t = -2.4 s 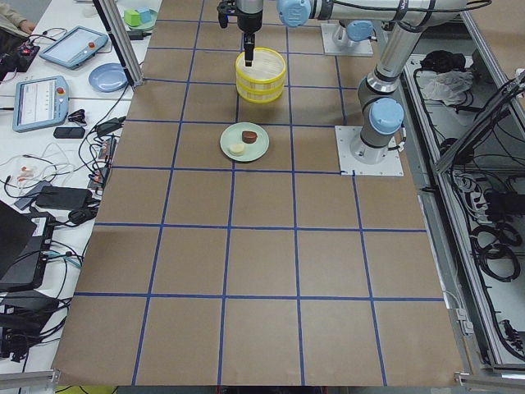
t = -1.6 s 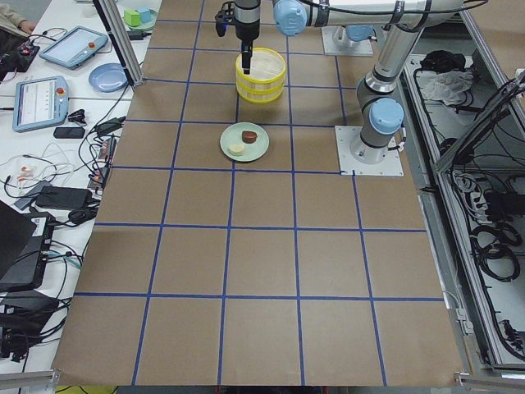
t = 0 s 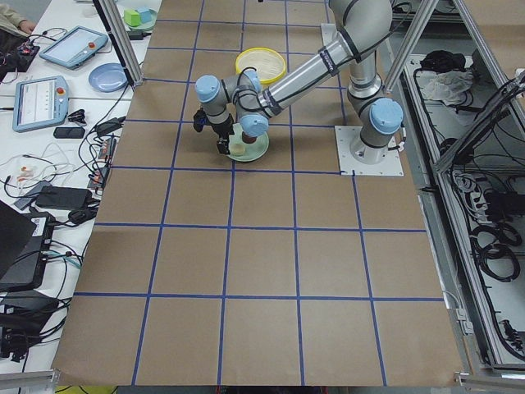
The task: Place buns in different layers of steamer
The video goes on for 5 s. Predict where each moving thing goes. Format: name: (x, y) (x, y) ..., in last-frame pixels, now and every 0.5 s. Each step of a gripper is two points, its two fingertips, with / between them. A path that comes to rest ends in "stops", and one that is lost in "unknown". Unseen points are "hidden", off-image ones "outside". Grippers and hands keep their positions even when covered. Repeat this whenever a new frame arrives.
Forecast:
pale yellow bun: (237, 149) (237, 149) (237, 149) (237, 138) (236, 124) (245, 91) (254, 76) (262, 75) (267, 75) hidden hidden
yellow steamer layer: (261, 70) (261, 70) (261, 70) (257, 55) (251, 35) hidden hidden hidden (251, 3) hidden hidden
robot's left gripper: (229, 154)/(233, 136) (235, 155)/(238, 139) (237, 155)/(239, 142) (237, 151)/(238, 149) (235, 130)/(236, 128) (245, 89)/(245, 88) (260, 67)/(260, 65) (268, 71)/(268, 69) (268, 73)/(267, 66) (257, 77)/(256, 63) (247, 95)/(248, 79)
robot's right gripper: (262, 4)/outside (268, 42)/(267, 31) (267, 56)/(267, 47) (266, 52)/(266, 50) (256, 25)/(256, 24) outside outside outside outside outside (258, 15)/(259, 14)

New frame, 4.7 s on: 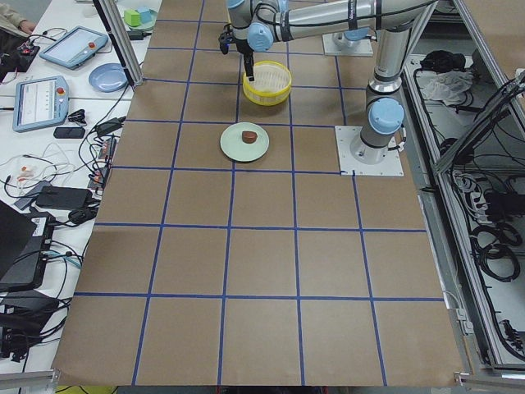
brown bun: (249, 136) (249, 136) (249, 136) (249, 136) (248, 135) (246, 130) (243, 125) (245, 107) (253, 73) (261, 65) (267, 63)
robot's left gripper: (253, 81)/(252, 66) (246, 106)/(248, 89) (248, 132)/(250, 114) (250, 142)/(252, 125) (247, 143)/(248, 127) (248, 139)/(250, 133) (242, 134)/(243, 131) (236, 107)/(237, 106) (249, 71)/(249, 70) (264, 60)/(264, 59) (265, 68)/(266, 63)
robot's right gripper: outside (261, 26)/(261, 25) (267, 50)/(267, 49) (268, 54)/(268, 53) (267, 56)/(267, 53) (257, 43)/(257, 31) outside outside stops

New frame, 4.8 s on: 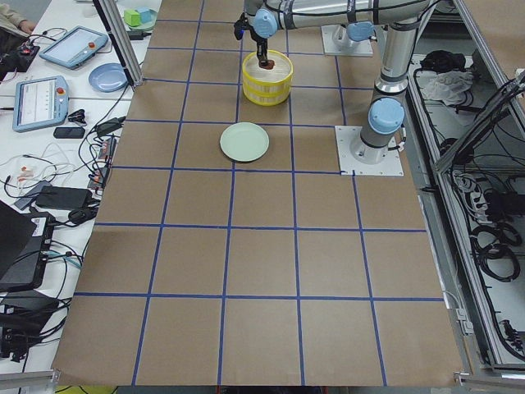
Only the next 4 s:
brown bun: (267, 64) (267, 62) (261, 69) (258, 72) stops
robot's left gripper: (265, 66)/(266, 63) (264, 69)/(266, 58) (262, 68)/(264, 54) (250, 75)/(252, 60) (240, 75)/(240, 59) (238, 74)/(237, 58) (240, 70)/(238, 53) (241, 69)/(240, 52) (244, 69)/(243, 52)

